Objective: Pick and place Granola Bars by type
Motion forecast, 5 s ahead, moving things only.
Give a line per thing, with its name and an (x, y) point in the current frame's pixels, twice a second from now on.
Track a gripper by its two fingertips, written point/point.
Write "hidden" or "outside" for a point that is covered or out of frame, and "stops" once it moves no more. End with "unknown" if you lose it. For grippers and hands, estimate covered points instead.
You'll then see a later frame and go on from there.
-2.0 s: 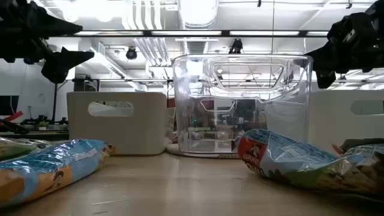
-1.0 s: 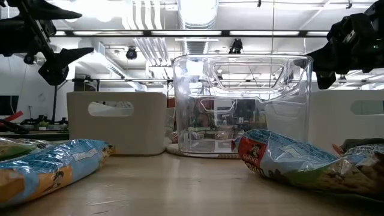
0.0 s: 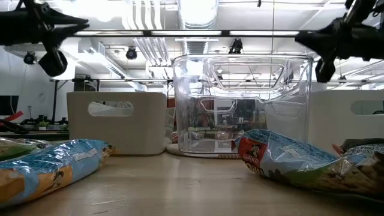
robot's left gripper: (90, 24)/(90, 24) outside outside outside outside outside outside (156, 8)/(156, 8) (165, 24)/(165, 24) (163, 34)/(163, 34) (144, 19)/(144, 19)
robot's right gripper: (294, 37)/(294, 37) outside outside outside outside outside (242, 5)/(242, 5) (242, 18)/(242, 18) (238, 21)/(238, 21) (233, 43)/(233, 43) (232, 49)/(236, 53)

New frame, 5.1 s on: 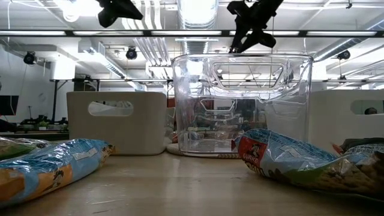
robot's left gripper: (141, 18)/(141, 18) (135, 17)/(135, 17) (133, 20)/(133, 20) (131, 25)/(131, 25) stops
robot's right gripper: (232, 49)/(238, 54) (250, 71)/(263, 74) (250, 84)/(262, 86) (250, 105)/(261, 105) (247, 122)/(258, 121) (251, 128)/(262, 128) (251, 135)/(263, 135) (256, 140)/(267, 139) (261, 141)/(266, 141) (262, 139)/(264, 139) (265, 107)/(267, 108)

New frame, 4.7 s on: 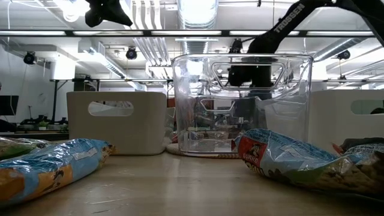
orange and blue granola bar: hidden (278, 86) (298, 46) (301, 55) (305, 65) (307, 72) (307, 75) hidden (294, 90) (294, 90) hidden
robot's right gripper: (260, 129)/(262, 129) (268, 88)/(270, 89) (285, 53)/(287, 55) (294, 64)/(293, 65) (294, 80)/(292, 82) (294, 70)/(292, 72) (297, 87)/(295, 89) (306, 105)/(304, 106) (295, 103)/(294, 103) (296, 103)/(295, 104) (299, 103)/(294, 104)

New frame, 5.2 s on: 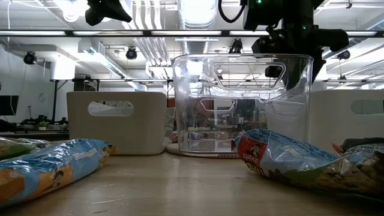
robot's left gripper: (131, 21)/(131, 21) (131, 21)/(131, 21) (131, 20)/(131, 20) (132, 15)/(132, 15) (131, 10)/(131, 10) (131, 5)/(131, 5) stops
robot's right gripper: (298, 102)/(293, 103) (267, 65)/(267, 65) (253, 8)/(253, 8) outside outside outside outside outside outside outside outside

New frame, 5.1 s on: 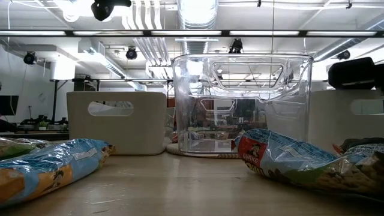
green and blue granola bar: hidden hidden hidden (366, 65) (323, 7) (241, 19) (224, 49) (227, 69) (222, 109) (218, 133) (218, 133)
robot's right gripper: outside outside outside outside outside (226, 12)/(226, 15) (221, 52)/(222, 53) (225, 74)/(226, 75) (225, 71)/(227, 75) (221, 65)/(222, 67) (200, 23)/(200, 23)

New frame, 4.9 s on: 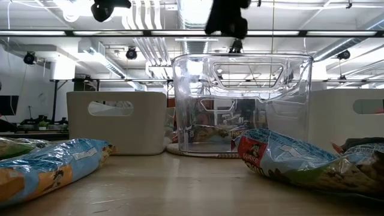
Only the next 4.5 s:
robot's left gripper: (130, 6)/(130, 6) (132, 10)/(132, 10) (132, 10)/(132, 10) (141, 6)/(141, 6) stops
robot's right gripper: (206, 31)/(206, 31) (191, 6)/(191, 6) (190, 2)/(190, 2) (190, 5)/(190, 5) (193, 22)/(193, 22) (231, 56)/(231, 57) (237, 70)/(248, 72) (234, 99)/(251, 99) (236, 121)/(252, 119) (240, 128)/(255, 127)

